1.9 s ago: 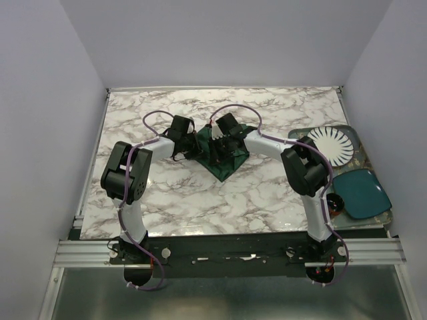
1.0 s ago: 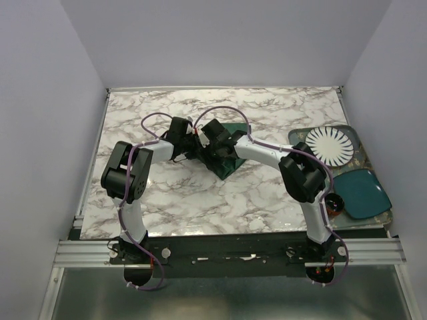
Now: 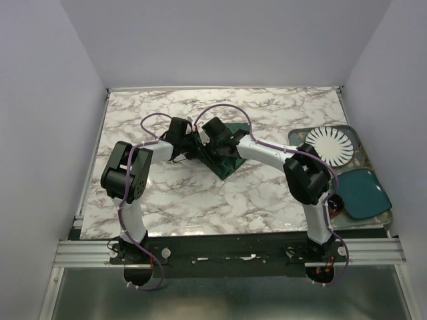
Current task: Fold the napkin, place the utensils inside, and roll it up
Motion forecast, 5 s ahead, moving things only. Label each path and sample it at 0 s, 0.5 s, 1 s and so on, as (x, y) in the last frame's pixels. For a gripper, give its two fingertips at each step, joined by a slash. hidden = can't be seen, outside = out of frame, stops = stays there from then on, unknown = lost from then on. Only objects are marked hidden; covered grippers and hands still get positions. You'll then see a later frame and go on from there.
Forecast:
dark green cloth napkin: (225, 148) (225, 148) (225, 147) (224, 146) (219, 152) (216, 159) (217, 161) (217, 163) (221, 165) (226, 168) (224, 173)
robot's left gripper: (207, 154)/(207, 154) (207, 154)/(207, 154) (205, 155)/(205, 155) (203, 155)/(203, 155) (191, 146)/(195, 144) (188, 170)/(196, 165) (190, 177)/(197, 170) (191, 174)/(194, 171) (195, 169)/(195, 169) stops
robot's right gripper: (208, 165)/(214, 160) (208, 170)/(215, 163) (211, 168)/(217, 164) (212, 167)/(213, 166) (207, 169)/(207, 169) (210, 178)/(210, 178) (210, 181)/(210, 181) (210, 182)/(210, 182) (209, 182)/(210, 182) (211, 175)/(218, 172) (197, 181)/(207, 176)

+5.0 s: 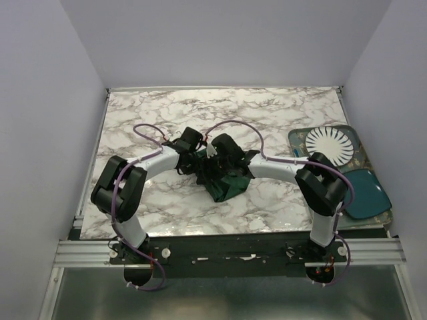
robot's left gripper: (196, 171)/(196, 171) (194, 174)/(194, 174) (192, 175)/(192, 175) (188, 172)/(197, 166) (206, 176)/(206, 176) (208, 176)/(208, 176) (209, 178)/(209, 178) (212, 176)/(212, 176) (212, 176)/(212, 176) (212, 176)/(212, 176) (209, 176)/(209, 176)
robot's right gripper: (198, 182)/(207, 176) (194, 184)/(202, 179) (199, 181)/(199, 181) (202, 185)/(202, 185) (208, 187)/(208, 187) (210, 187)/(210, 187) (210, 187)/(211, 187) (216, 173)/(223, 170) (218, 194)/(226, 185) (215, 192)/(222, 183) (213, 188)/(214, 188)

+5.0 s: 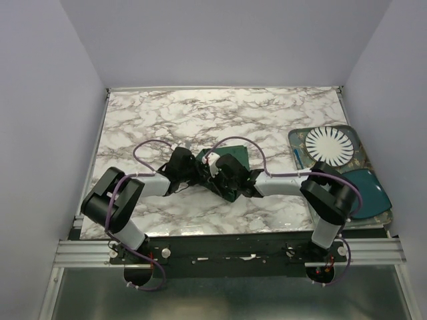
robot's left gripper: (209, 176)/(209, 176) (194, 167)/(205, 164) (205, 179)/(205, 179) (208, 179)/(208, 179) (211, 179)/(211, 179) (213, 178)/(213, 178) (214, 178)/(214, 178) (214, 178)/(214, 178) (212, 178)/(212, 178) (194, 167)/(201, 163) (184, 182)/(196, 175)
robot's right gripper: (213, 188)/(214, 188) (212, 188)/(212, 187) (214, 189)/(214, 189) (215, 189)/(215, 189) (217, 188)/(219, 188) (216, 185)/(225, 177) (214, 192)/(221, 183) (210, 192)/(217, 183) (211, 187)/(214, 183) (208, 184)/(209, 183) (209, 183)/(209, 183)

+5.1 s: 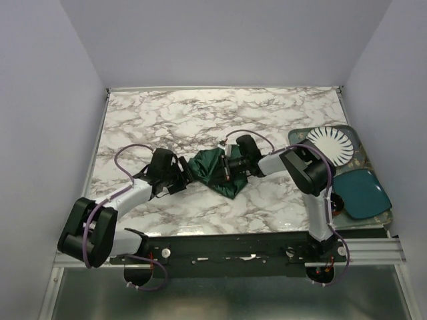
dark green cloth napkin: (220, 170) (222, 172) (224, 175) (224, 180) (223, 183) (223, 181) (220, 177) stops
robot's left gripper: (187, 186)/(198, 179) (195, 180)/(205, 172) (201, 175)/(205, 172) (202, 175)/(205, 173) (203, 175)/(203, 175) (202, 175)/(203, 175) (192, 179)/(202, 173) (189, 179)/(201, 173) (202, 176)/(205, 174) (206, 167)/(206, 167) (205, 175)/(205, 175)
robot's right gripper: (209, 185)/(209, 185) (209, 184)/(209, 185) (210, 186)/(210, 186) (210, 182)/(217, 179) (201, 195)/(213, 186) (203, 197)/(212, 191) (208, 190)/(209, 189) (210, 187)/(210, 186) (211, 190)/(212, 189) (212, 190)/(213, 190) (212, 187)/(217, 186)

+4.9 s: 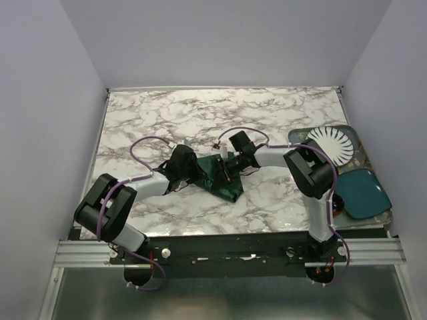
robot's left gripper: (206, 174)/(206, 174) (207, 174)/(207, 174) (207, 173)/(207, 173) (205, 172)/(205, 172) (193, 154)/(197, 152) (204, 176)/(204, 176) stops
robot's right gripper: (212, 189)/(215, 189) (213, 181)/(222, 173) (214, 194)/(221, 181) (212, 188)/(214, 185) (209, 187)/(210, 186) (211, 189)/(212, 190) (211, 190)/(212, 191) (211, 184)/(216, 184) (213, 181)/(222, 172) (214, 189)/(222, 177) (213, 186)/(216, 182)

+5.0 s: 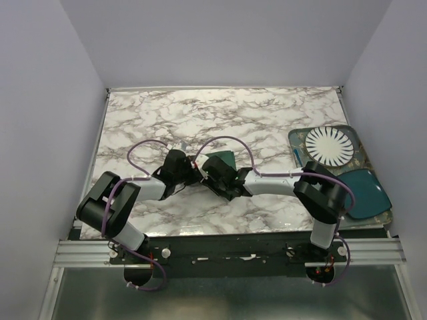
dark green cloth napkin: (216, 174) (214, 176) (213, 178) (216, 181) (216, 182) (216, 183) (213, 183) (212, 180) (216, 180) stops
robot's left gripper: (205, 175)/(205, 175) (199, 164)/(201, 163) (200, 161)/(202, 161) (205, 178)/(205, 178) (207, 177)/(207, 177) (209, 176)/(209, 176) (207, 176)/(209, 175) (193, 157)/(197, 156) (209, 169)/(212, 168) stops
robot's right gripper: (213, 186)/(216, 182) (215, 184)/(215, 183) (214, 188)/(215, 188) (216, 193)/(218, 193) (219, 185)/(227, 179) (210, 194)/(219, 183) (211, 192)/(215, 187) (215, 188)/(218, 185) (215, 189)/(217, 188) (220, 187)/(225, 184) (212, 191)/(223, 178)

